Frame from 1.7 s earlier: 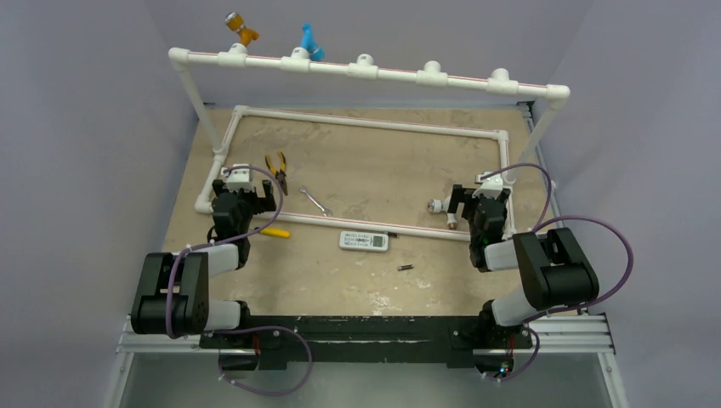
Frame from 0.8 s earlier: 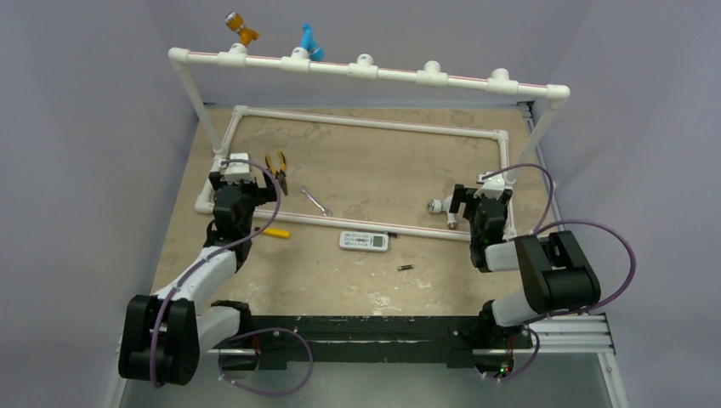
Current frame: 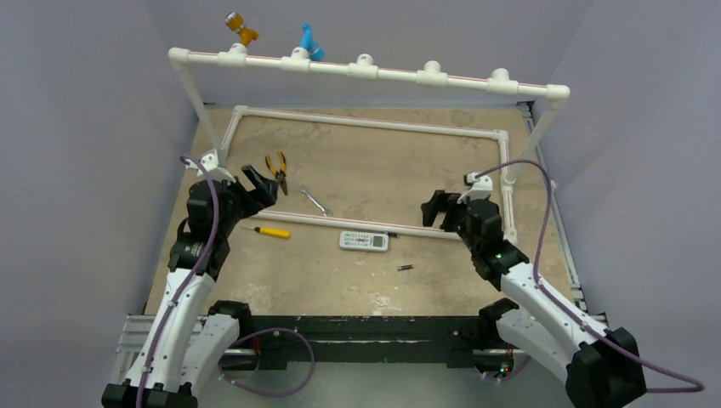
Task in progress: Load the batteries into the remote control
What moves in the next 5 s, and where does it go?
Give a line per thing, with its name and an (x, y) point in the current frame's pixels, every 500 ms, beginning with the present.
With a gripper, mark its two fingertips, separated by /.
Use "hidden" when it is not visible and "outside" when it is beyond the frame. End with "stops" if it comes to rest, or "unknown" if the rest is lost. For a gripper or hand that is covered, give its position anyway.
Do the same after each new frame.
white remote control: (364, 240) (364, 240) (364, 240) (362, 244) (357, 241) (358, 241) (358, 241) (358, 241) (353, 243) (348, 251) (344, 262)
robot's left gripper: (248, 193)/(275, 182) (304, 230)/(321, 227) (322, 229)/(335, 227) (326, 233)/(337, 231) (325, 239)/(337, 238) (324, 239)/(335, 237) (324, 238)/(327, 238) (321, 242)/(322, 242) (329, 240)/(330, 240) (327, 246)/(328, 246) (323, 265)/(323, 265)
robot's right gripper: (422, 205)/(453, 205) (394, 236)/(411, 236) (387, 247)/(402, 248) (381, 248)/(386, 248) (370, 260)/(375, 259) (383, 244)/(386, 243) (388, 246)/(389, 246) (383, 243)/(385, 243) (379, 242)/(380, 241) (370, 247)/(371, 246) (359, 246)/(361, 245)

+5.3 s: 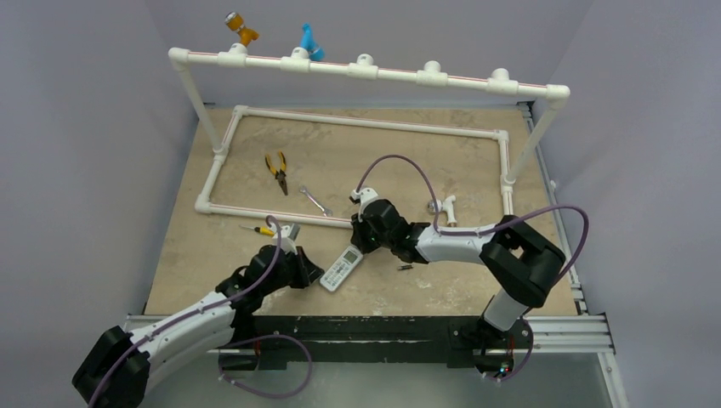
white remote control: (341, 268) (341, 268) (341, 268) (341, 268) (343, 268) (353, 264) (360, 263) (367, 271) (368, 272) stops
robot's left gripper: (322, 270)/(322, 270) (311, 251)/(319, 252) (319, 257)/(344, 274) (325, 259)/(348, 277) (334, 263)/(347, 272) (346, 261)/(358, 270) (352, 264)/(363, 274) (353, 269)/(363, 282) (356, 268)/(366, 282) stops
robot's right gripper: (352, 240)/(353, 240) (368, 231)/(378, 226) (392, 232)/(418, 223) (399, 238)/(426, 230) (401, 242)/(427, 233) (391, 245)/(416, 242) (381, 243)/(400, 242) (379, 245)/(399, 248) (377, 250)/(388, 254) (377, 256)/(384, 259) (376, 259)/(382, 262)

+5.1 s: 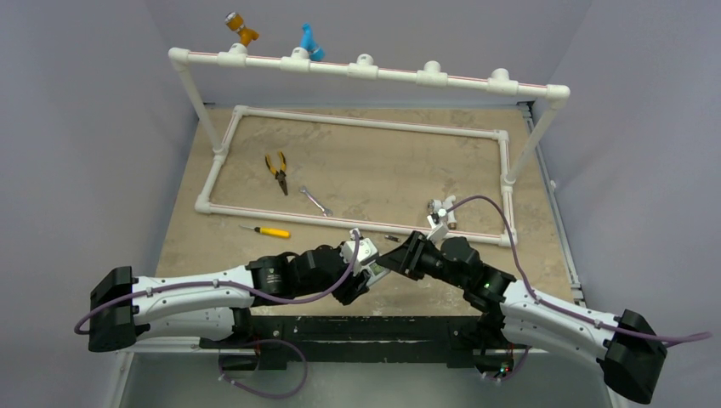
white remote control: (370, 277) (370, 278) (370, 278) (370, 275) (366, 273) (360, 266) (352, 255) (341, 240) (346, 242) (349, 244) (351, 247)
robot's left gripper: (358, 271)/(367, 287) (357, 271)/(367, 286) (364, 259)/(380, 286) (367, 262)/(376, 280) (379, 269)/(381, 273) (375, 272)/(377, 276) (355, 241)/(358, 243) (339, 225)/(342, 226) (344, 225)/(346, 225) (345, 227)/(348, 227) (350, 231)/(352, 231)
robot's right gripper: (376, 260)/(382, 262) (378, 261)/(380, 263) (381, 265)/(384, 267) (382, 262)/(385, 265) (382, 263)/(385, 266) (401, 235)/(412, 247) (417, 236)/(437, 238) (357, 278)/(379, 260) (341, 263)/(365, 252) (339, 261)/(360, 256) (338, 257)/(356, 254)

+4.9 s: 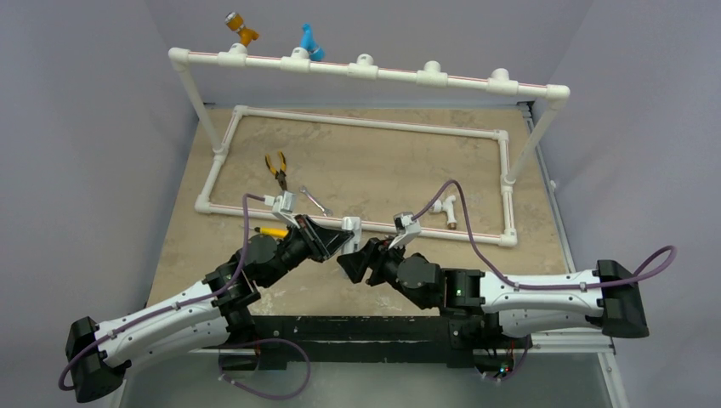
white remote control: (350, 247) (354, 248) (361, 250) (365, 255) (361, 258) (362, 258) (362, 254) (362, 253) (363, 258) stops
robot's left gripper: (349, 230)/(351, 230) (351, 232)/(353, 233) (346, 234)/(358, 236) (356, 247)/(366, 252) (360, 251)/(363, 253) (357, 248)/(360, 250) (354, 244)/(356, 245) (353, 243)/(355, 243) (352, 244)/(361, 245) stops
robot's right gripper: (338, 257)/(356, 254) (338, 258)/(352, 256) (355, 262)/(369, 255) (359, 276)/(372, 264) (358, 279)/(370, 265) (357, 275)/(376, 254) (354, 277)/(369, 256) (356, 276)/(367, 260) (359, 282)/(369, 266) stops

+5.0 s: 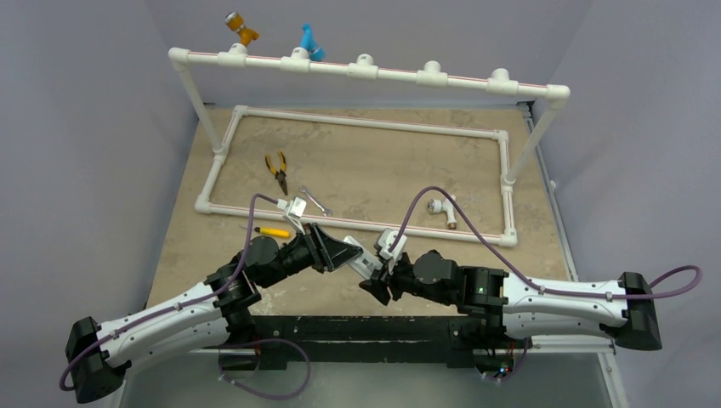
white remote control: (363, 259) (361, 258) (359, 259) (360, 270) (363, 280) stops
robot's left gripper: (355, 246)/(361, 247) (356, 246)/(359, 246) (349, 248)/(352, 249) (352, 259)/(355, 261) (356, 267)/(358, 267) (358, 266)/(359, 265) stops
robot's right gripper: (360, 282)/(370, 266) (361, 279)/(371, 262) (362, 285)/(373, 255) (380, 290)/(380, 268) (382, 291)/(379, 273) (379, 301)/(374, 286) (377, 301)/(372, 287) (379, 295)/(374, 281) (376, 286)/(373, 271) (379, 296)/(374, 279) (378, 297)/(372, 280)

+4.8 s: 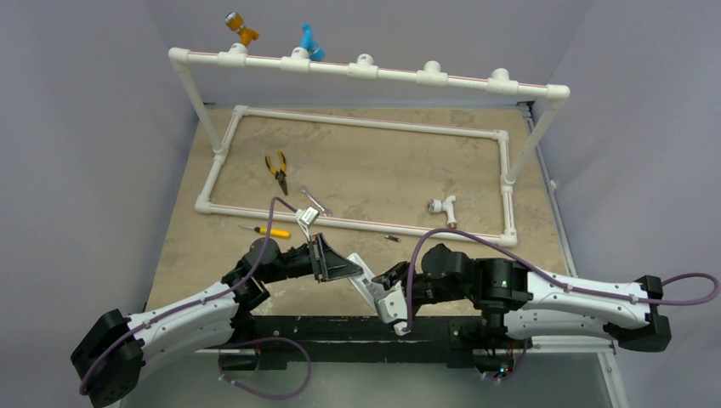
robot's right gripper: (377, 297)/(372, 280) (380, 300)/(374, 282) (379, 302)/(372, 283) (381, 297)/(374, 277) (379, 292)/(373, 271) (381, 300)/(374, 277) (380, 301)/(373, 278) (381, 295)/(375, 272) (378, 287)/(374, 264) (382, 301)/(375, 277) (380, 303)/(372, 279)

